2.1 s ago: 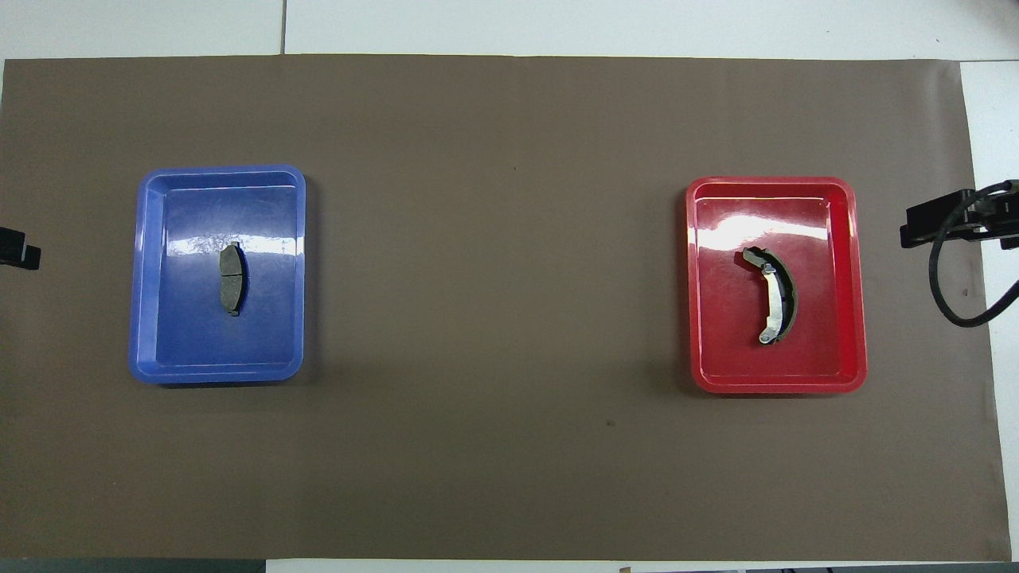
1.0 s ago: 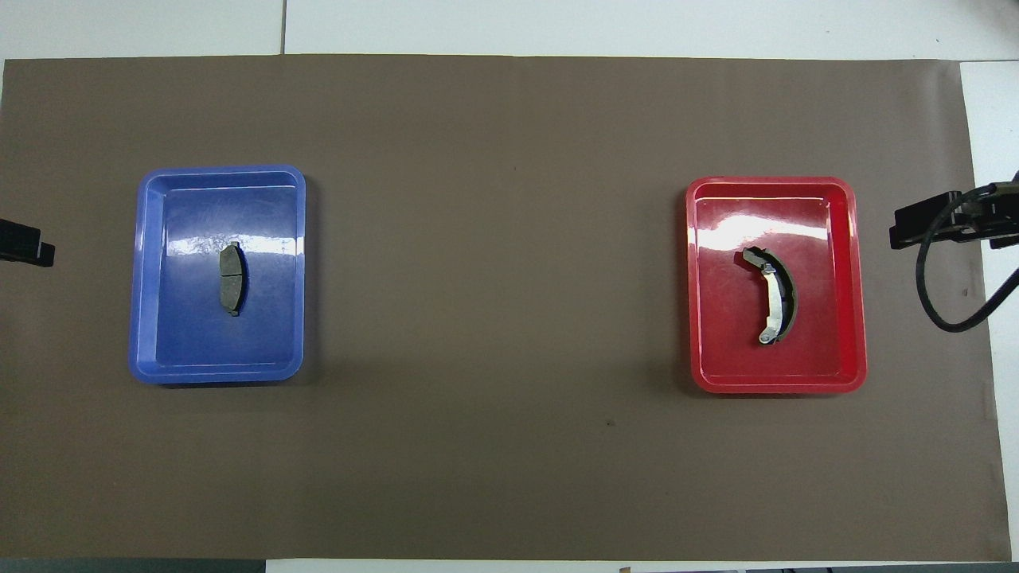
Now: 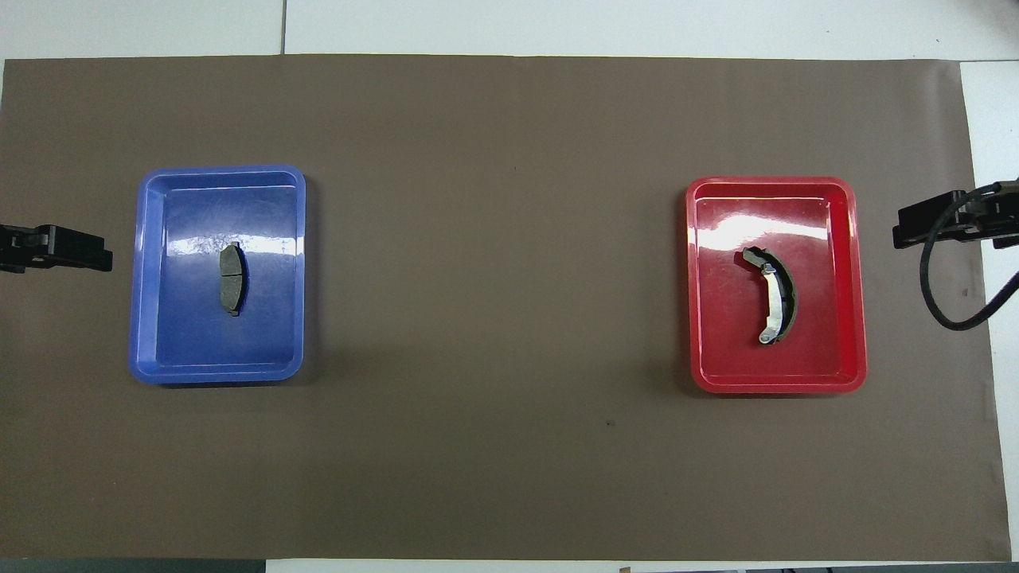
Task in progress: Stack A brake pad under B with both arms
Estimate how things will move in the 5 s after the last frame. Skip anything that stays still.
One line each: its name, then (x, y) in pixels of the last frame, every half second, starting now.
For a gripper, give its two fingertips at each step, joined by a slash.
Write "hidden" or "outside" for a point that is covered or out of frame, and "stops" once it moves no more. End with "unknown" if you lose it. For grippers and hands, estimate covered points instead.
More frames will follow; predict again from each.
flat dark brake pad: (231, 279) (231, 279) (231, 279) (231, 279) (231, 279) (237, 256) (338, 245) (465, 259) (503, 272) stops
curved brake shoe with silver rib: (772, 294) (772, 294) (772, 294) (772, 294) (772, 294) (772, 294) (772, 294) (774, 291) (752, 261) (704, 257) (628, 252)
robot's left gripper: (93, 258)/(10, 261) (166, 261)/(96, 269) (222, 262)/(161, 272) (243, 263)/(186, 272) (244, 271)/(210, 275) (233, 261)/(211, 261) (346, 237)/(323, 235) (469, 253)/(447, 254) (507, 263)/(486, 265) (516, 264)/(478, 268) (396, 222)/(334, 226)
robot's right gripper: (997, 235)/(903, 236) (997, 235)/(903, 236) (997, 235)/(903, 236) (952, 227)/(866, 228) (845, 252)/(781, 262) (815, 277)/(760, 288) (802, 287)/(757, 296) (791, 286)/(766, 291) (773, 256)/(745, 260) (721, 250)/(693, 254) (654, 246)/(626, 249)

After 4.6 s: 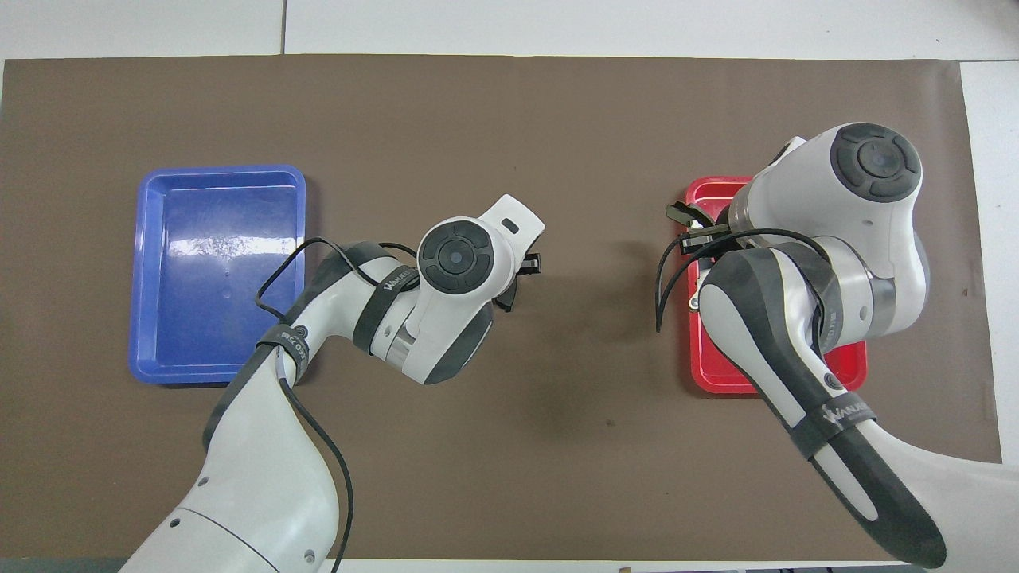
curved brake shoe with silver rib: (699, 256) (619, 252) (538, 263) (511, 269) (512, 274) stops
robot's left gripper: (514, 262)/(473, 266) (374, 219)/(310, 222) (195, 241)/(124, 235) (97, 270)/(18, 263) (58, 279)/outside stops
robot's right gripper: (720, 250)/(692, 254) (642, 246)/(615, 249) (555, 259)/(529, 261) (534, 265)/(509, 268) (535, 269)/(510, 272) (532, 269)/(507, 272) (545, 270)/(493, 277) (639, 231)/(574, 232) (829, 209)/(752, 200) (977, 242)/(884, 230) (989, 245)/(895, 233)

